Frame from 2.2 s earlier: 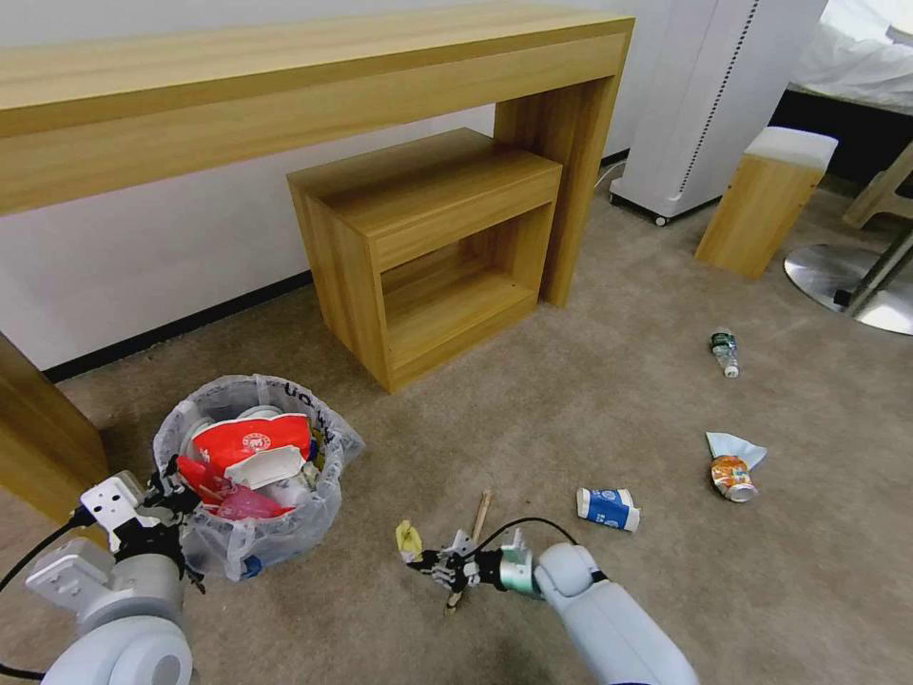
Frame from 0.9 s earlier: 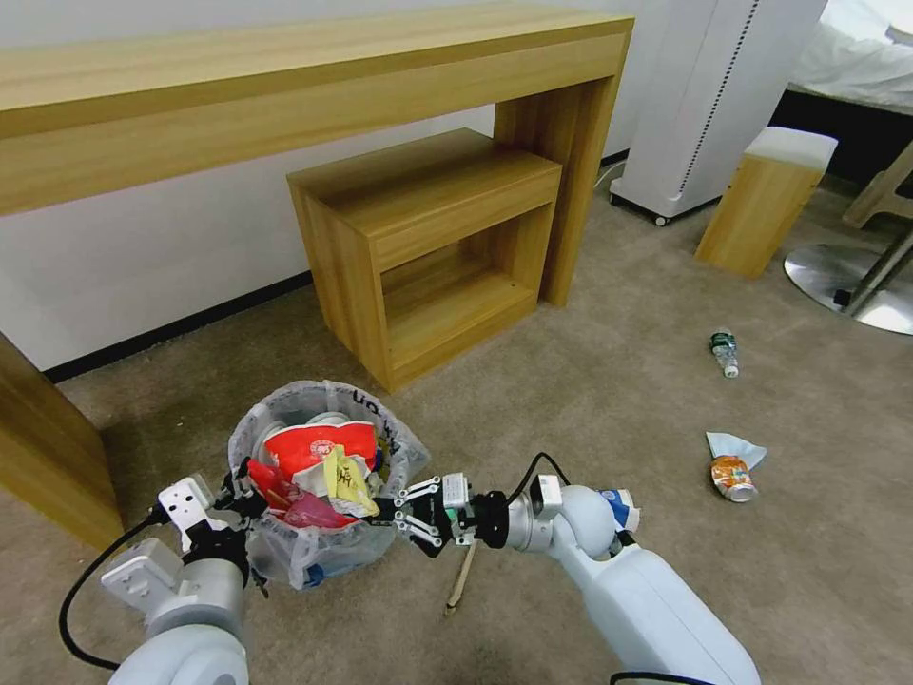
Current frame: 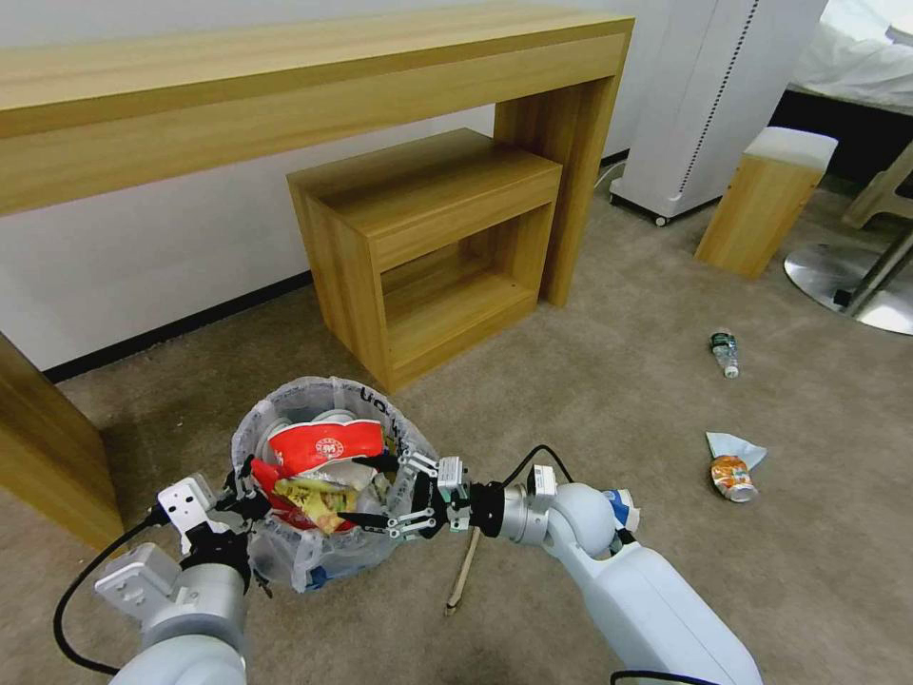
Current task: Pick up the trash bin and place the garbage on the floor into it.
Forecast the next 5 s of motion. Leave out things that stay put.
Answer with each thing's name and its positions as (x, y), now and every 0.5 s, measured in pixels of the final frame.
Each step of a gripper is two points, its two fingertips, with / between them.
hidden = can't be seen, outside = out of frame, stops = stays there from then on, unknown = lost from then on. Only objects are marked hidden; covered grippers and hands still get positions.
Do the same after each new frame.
trash bin with plastic liner: (325, 482) (304, 478) (272, 461) (262, 461) (247, 469) stops
yellow snack wrapper: (317, 502) (300, 502) (267, 484) (258, 484) (242, 494) stops
robot's left gripper: (233, 467)/(235, 465) (254, 462)/(256, 461) (237, 462)/(239, 460) (195, 448)/(197, 446) (178, 447)/(180, 445) (163, 454)/(165, 452) (160, 457)/(162, 456) stops
robot's right gripper: (372, 467)/(364, 528) (361, 468)/(348, 546) (409, 418)/(386, 487) (611, 381)/(554, 388) (643, 431)/(584, 423) (554, 496)/(506, 481) (496, 532)/(453, 515) (499, 540)/(453, 529) (496, 549)/(450, 547) (490, 542)/(460, 540) (476, 543)/(471, 543)

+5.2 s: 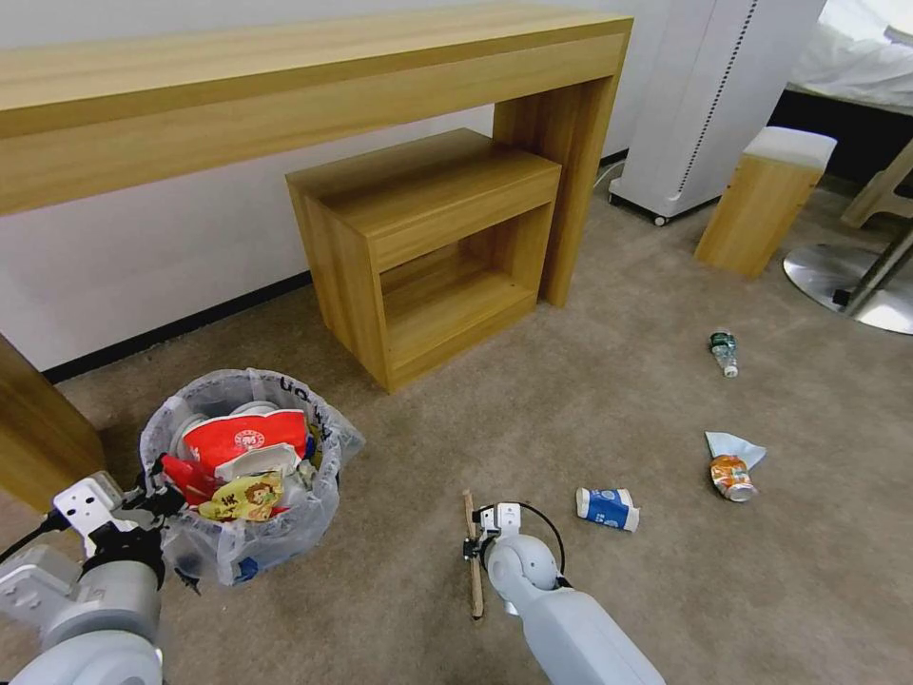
trash bin with plastic liner: (245, 475) (282, 484) (365, 505) (423, 525) (421, 531) (421, 531) (386, 504) (347, 483) (335, 485) (324, 488) (318, 490)
yellow snack wrapper: (242, 498) (278, 508) (356, 530) (411, 551) (412, 554) (414, 554) (376, 529) (335, 509) (326, 512) (316, 515) (312, 517)
wooden stick: (472, 554) (472, 427) (456, 331) (403, 364) (355, 404) (365, 468) (330, 463) (290, 455) (279, 459) (268, 463) (262, 465)
blue and white paper cup: (608, 508) (608, 508) (608, 508) hidden (608, 508) (608, 508) (608, 508) (606, 507) (597, 504) (589, 500) (555, 491)
crushed orange can: (733, 478) (733, 478) (733, 478) (733, 478) (733, 478) (733, 478) (733, 478) (731, 477) (720, 471) (709, 465) (667, 447)
light blue face mask: (735, 451) (735, 451) (735, 451) (735, 451) (735, 451) (735, 451) (735, 451) (732, 450) (721, 444) (710, 439) (667, 421)
robot's left gripper: (163, 461)/(165, 459) (195, 468)/(198, 467) (311, 481)/(313, 480) (359, 489)/(361, 488) (356, 486)/(358, 486) (357, 484)/(359, 483) (335, 478)/(337, 477) (256, 453)/(258, 452) (242, 457)/(244, 455) (243, 465)/(246, 464) (245, 468)/(248, 467)
robot's right gripper: (475, 542)/(474, 542) (471, 404)/(470, 404) (451, 332)/(451, 332) (391, 373)/(391, 373) (350, 401)/(350, 401) (360, 391)/(347, 413) (418, 341)/(379, 386) (686, 286)/(620, 294) (802, 337)/(720, 331) (804, 347)/(725, 336) (804, 345)/(725, 334)

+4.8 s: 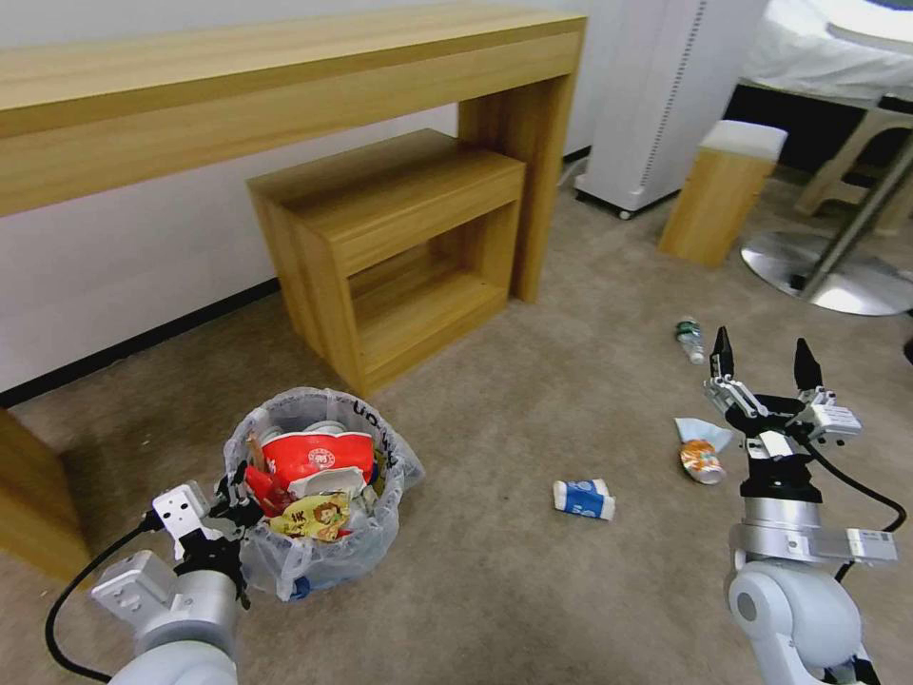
trash bin with plastic liner: (317, 490) (320, 490) (316, 488) (307, 486) (304, 485) (305, 485) (304, 485) (302, 479) stops
wooden stick: (261, 465) (265, 465) (260, 464) (250, 461) (246, 458) (248, 458) (248, 458) (245, 453) stops
blue and white paper cup: (583, 498) (513, 481) (484, 477) (487, 502) (490, 543) (491, 557) stops
crushed orange can: (702, 461) (614, 425) (580, 414) (586, 434) (594, 466) (596, 477) stops
light blue face mask: (703, 435) (612, 401) (575, 391) (581, 408) (589, 436) (591, 445) stops
robot's left gripper: (244, 468)/(246, 467) (246, 469)/(248, 467) (241, 467)/(243, 466) (231, 465)/(233, 464) (223, 463)/(226, 462) (230, 464)/(232, 463) (229, 463)/(231, 462) (223, 458)/(226, 457) stops
robot's right gripper: (802, 344)/(723, 333) (804, 346)/(725, 334) (807, 347)/(727, 335) (798, 348)/(719, 337) (775, 355)/(699, 346) (652, 427)/(590, 435) (583, 488)/(539, 509) (518, 494)/(502, 542) (496, 525)/(483, 573) (506, 537)/(493, 577) (503, 548)/(498, 564)

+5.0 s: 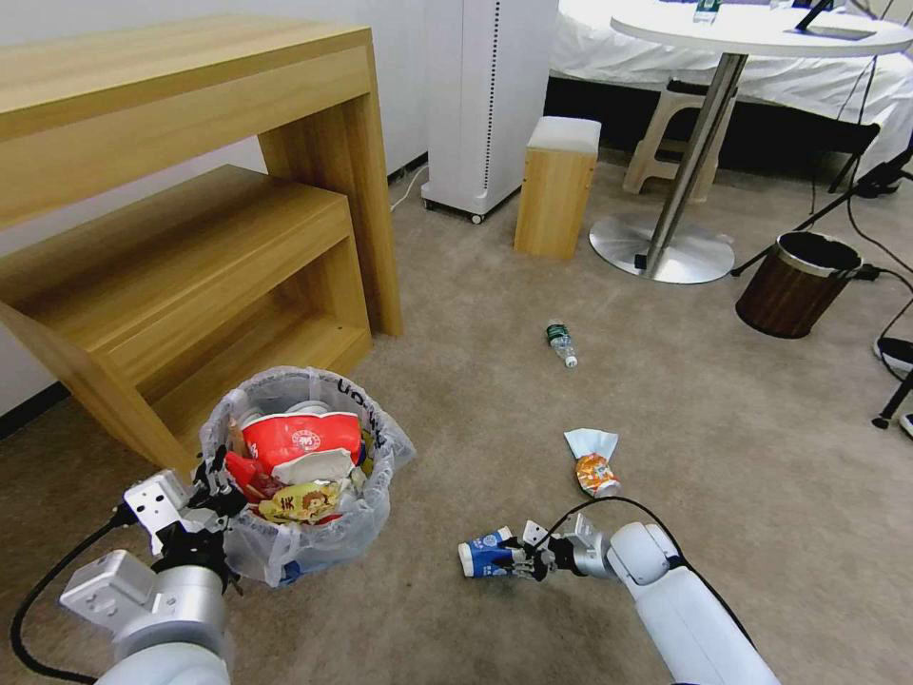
trash bin with plastic liner: (298, 474) (307, 477) (352, 524) (397, 542) (441, 559) (425, 537) (372, 505) (382, 511) (381, 516) stops
yellow snack wrapper: (301, 502) (307, 507) (348, 547) (388, 563) (428, 579) (411, 558) (364, 527) (371, 533) (370, 536) (372, 540) (371, 543)
wooden stick: (241, 448) (248, 452) (301, 494) (342, 507) (384, 521) (365, 501) (315, 477) (321, 481) (320, 484) (322, 488) (321, 492)
blue and white paper cup: (489, 554) (499, 517) (472, 500) (458, 491) (444, 482) (412, 469) (361, 442) (369, 448) (369, 452) stops
crushed orange can: (596, 477) (596, 477) (596, 477) hidden hidden (596, 477) (596, 477) (596, 477) (599, 483) (608, 522) (620, 564)
light blue face mask: (591, 445) (591, 445) (591, 445) (591, 445) (591, 445) (591, 445) (591, 445) (591, 445) (592, 451) (600, 484) (610, 521)
robot's left gripper: (222, 454)/(224, 452) (229, 456)/(231, 455) (281, 494)/(283, 493) (347, 511)/(349, 510) (365, 519)/(367, 518) (350, 504)/(352, 503) (296, 478)/(298, 477) (308, 487)/(310, 485) (304, 487)/(306, 485) (300, 491)/(301, 490) (304, 494)/(306, 492)
robot's right gripper: (503, 548)/(498, 564) (504, 526)/(504, 526) (495, 515)/(495, 516) (488, 456)/(488, 456) (473, 446)/(468, 473) (516, 366)/(485, 421) (760, 308)/(684, 315) (820, 345)/(736, 342) (796, 354)/(716, 351) (773, 358)/(697, 357) (719, 389)/(652, 403)

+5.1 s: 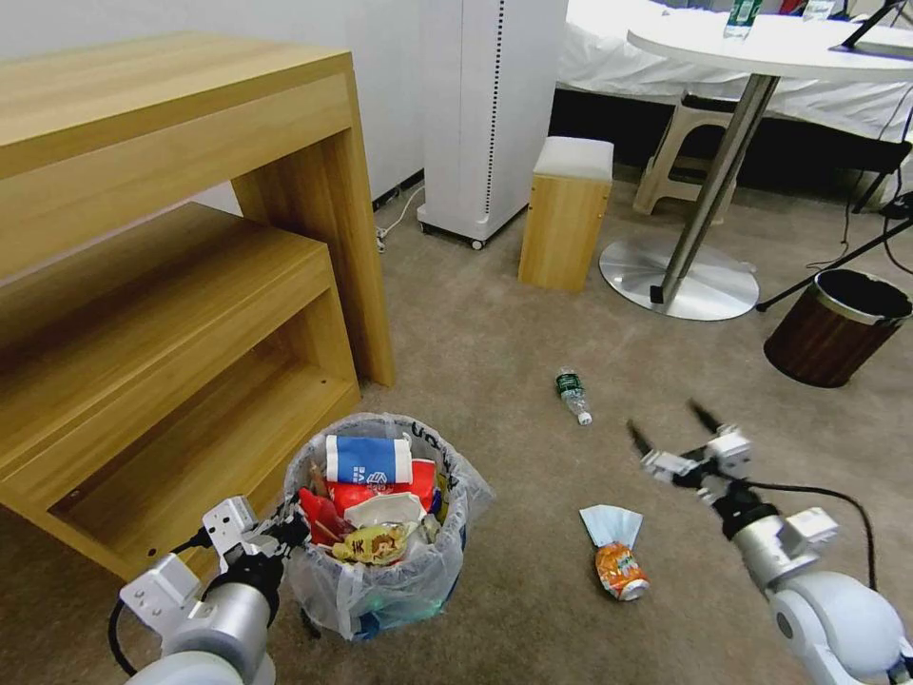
trash bin with plastic liner: (381, 524) (378, 521) (377, 512) (377, 510) (376, 509) (375, 515) (375, 519) (383, 518) (404, 522) (429, 529) (430, 529)
yellow snack wrapper: (371, 544) (368, 541) (369, 534) (369, 531) (368, 530) (367, 536) (367, 539) (373, 539) (395, 543) (419, 551) (423, 552)
wooden stick: (321, 492) (317, 490) (318, 482) (317, 480) (315, 479) (315, 484) (314, 487) (322, 486) (343, 488) (369, 494) (373, 494)
blue and white paper cup: (368, 459) (365, 458) (365, 451) (364, 448) (363, 446) (364, 451) (364, 455) (371, 455) (391, 457) (418, 463) (422, 461)
crushed orange can: (622, 572) (622, 572) (622, 572) (622, 572) (622, 572) (623, 572) (628, 572) (582, 520) (527, 477) (462, 429) (418, 468)
robot's left gripper: (303, 495)/(305, 494) (300, 495)/(302, 493) (301, 487)/(303, 486) (303, 485)/(305, 484) (298, 483)/(300, 481) (299, 488)/(301, 487) (298, 493)/(300, 491) (302, 493)/(304, 491) (323, 492)/(325, 491) (354, 496)/(356, 495) (357, 497)/(359, 496)
robot's right gripper: (688, 407)/(628, 428) (630, 509)/(596, 551) (657, 574)/(659, 639) (659, 553)/(654, 608) (633, 559)/(628, 597) (637, 583)/(635, 605) (637, 586)/(636, 594) (593, 538)/(593, 543) (554, 532)/(556, 540) (461, 462)/(461, 469) (429, 480)/(430, 500)

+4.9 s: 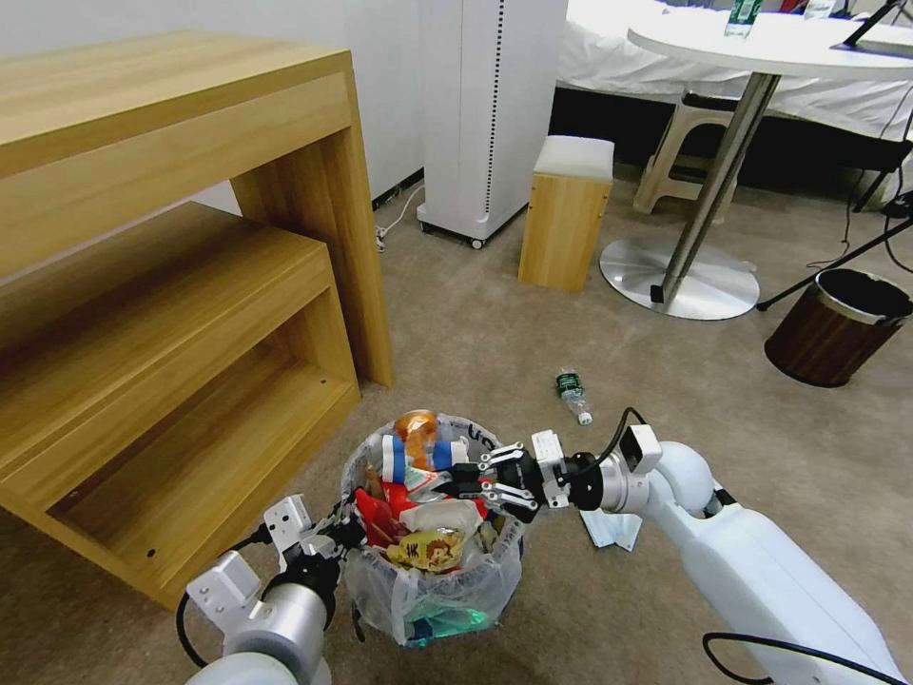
trash bin with plastic liner: (432, 528) (422, 531) (412, 528) (402, 525) (394, 523) (395, 526) (395, 533) (394, 529) (398, 523) (398, 514) (399, 511)
yellow snack wrapper: (425, 551) (415, 555) (404, 551) (393, 547) (384, 544) (385, 549) (385, 554) (384, 552) (388, 545) (388, 538) (389, 535)
wooden stick: (375, 494) (365, 495) (354, 492) (343, 488) (334, 486) (335, 490) (335, 496) (334, 493) (336, 487) (336, 478) (336, 475)
blue and white paper cup: (424, 459) (414, 465) (402, 463) (391, 460) (383, 459) (384, 463) (384, 468) (383, 465) (385, 459) (385, 451) (386, 448)
crushed orange can: (421, 455) (408, 517) (398, 516) (388, 515) (380, 514) (382, 519) (382, 525) (381, 522) (383, 516) (384, 508) (385, 505)
light blue face mask: (612, 528) (612, 528) (612, 528) (612, 528) (610, 537) (605, 577) (610, 612) (611, 619) (611, 619) (612, 616) (612, 600)
robot's left gripper: (359, 496)/(361, 494) (346, 497)/(348, 496) (323, 485)/(325, 484) (320, 492)/(322, 491) (317, 491)/(319, 490) (319, 498)/(321, 497) (319, 502)/(321, 501) (316, 500)/(318, 499) (321, 495)/(323, 493) (320, 486)/(322, 485) (322, 482)/(324, 481)
robot's right gripper: (431, 482)/(432, 493) (466, 417)/(461, 471) (713, 337)/(646, 354) (764, 384)/(688, 391) (745, 391)/(672, 399) (726, 399)/(658, 408) (655, 494)/(603, 516) (669, 618)/(616, 635) (660, 609)/(609, 616) (634, 619)/(609, 622) (620, 606)/(619, 606)

